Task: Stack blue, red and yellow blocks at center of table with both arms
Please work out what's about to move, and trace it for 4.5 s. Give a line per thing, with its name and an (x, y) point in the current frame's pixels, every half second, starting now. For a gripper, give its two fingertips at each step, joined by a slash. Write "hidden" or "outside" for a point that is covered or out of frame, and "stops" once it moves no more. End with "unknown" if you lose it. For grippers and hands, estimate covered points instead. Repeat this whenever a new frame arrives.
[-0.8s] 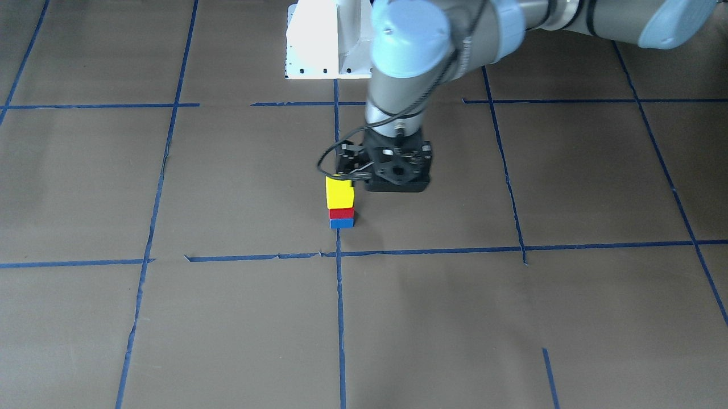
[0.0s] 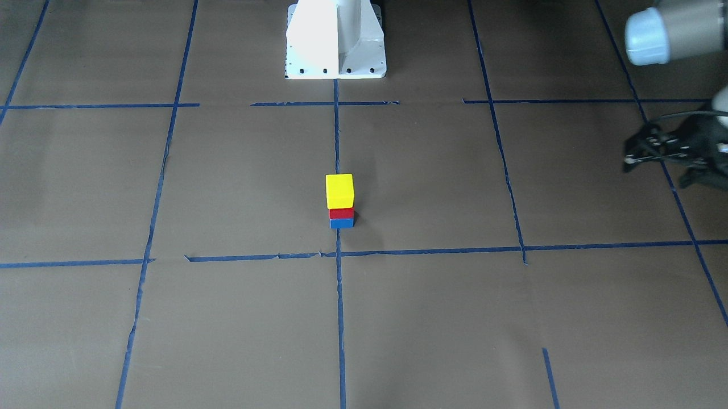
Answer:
robot's left gripper: (687, 183)/(637, 168) outside/(721, 130) outside stops

